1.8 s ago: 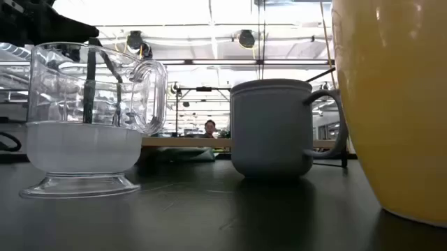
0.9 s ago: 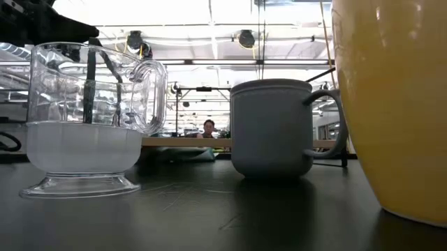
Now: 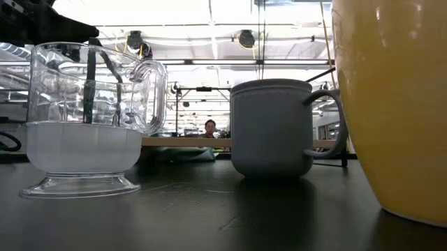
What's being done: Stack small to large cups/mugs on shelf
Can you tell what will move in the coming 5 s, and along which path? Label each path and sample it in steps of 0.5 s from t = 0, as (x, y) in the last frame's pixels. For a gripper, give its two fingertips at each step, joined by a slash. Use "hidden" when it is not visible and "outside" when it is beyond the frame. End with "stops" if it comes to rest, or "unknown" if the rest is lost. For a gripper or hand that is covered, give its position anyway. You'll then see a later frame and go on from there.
left gripper: (97, 31)/(98, 33) (97, 31)/(98, 33) (97, 31)/(98, 33) (97, 31)/(98, 33) (97, 31)/(98, 32) (97, 30)/(98, 32) (97, 29)/(98, 31) (97, 29)/(98, 30) (96, 15)/(97, 17) (94, 5)/(96, 6) outside

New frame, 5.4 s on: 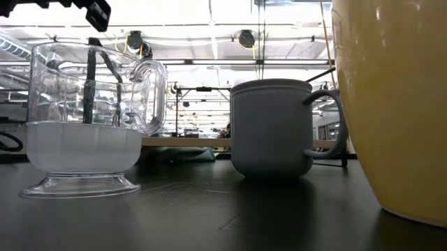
left gripper: outside outside outside outside outside outside outside outside outside (95, 17)/(102, 18) (122, 49)/(129, 48)

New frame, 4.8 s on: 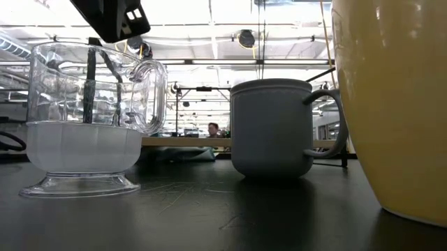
clear glass footed mug: (89, 119) (89, 119) (89, 119) (89, 119) (89, 119) (89, 119) (79, 103) (59, 68) (112, 35) (140, 49) (155, 37)
left gripper: (109, 41)/(116, 40) (131, 55)/(138, 54) (134, 60)/(141, 58) (124, 76)/(134, 79) (115, 90)/(127, 100) (112, 88)/(126, 98) (116, 82)/(123, 81) (113, 54)/(120, 55) (149, 22)/(155, 23) (167, 37)/(173, 37) (177, 27)/(182, 27)

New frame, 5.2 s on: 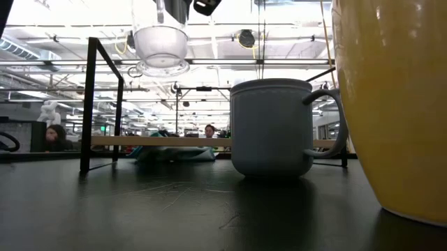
clear glass footed mug: (161, 32) (160, 47) (159, 62) (156, 87) (156, 104) (157, 108) (156, 108) (155, 109) (156, 108) (156, 107) (161, 108)
left gripper: (181, 23)/(186, 24) (179, 38)/(184, 39) (177, 53)/(182, 54) (174, 76)/(179, 76) (173, 89)/(178, 90) (174, 92)/(178, 93) (173, 94)/(177, 94) (173, 95)/(177, 96) (173, 93)/(178, 93) (173, 92)/(179, 93) (175, 92)/(186, 93)

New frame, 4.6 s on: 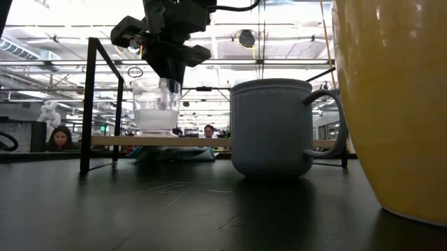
left gripper: (172, 91)/(180, 93) (175, 93)/(188, 93) outside outside outside outside outside outside (110, 4)/(111, 5) (105, 22)/(107, 24) (96, 34)/(97, 36)

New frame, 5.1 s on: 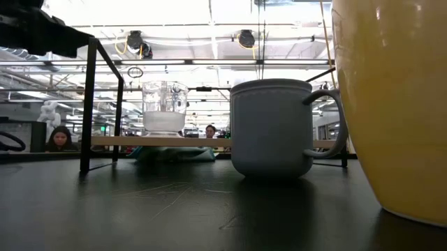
left gripper: (94, 37)/(95, 38) (86, 42)/(87, 43) (89, 56)/(91, 57) stops
right gripper: outside outside outside outside outside outside outside (277, 13)/(279, 12) (270, 33)/(273, 34) (254, 64)/(258, 66) (245, 86)/(252, 88)

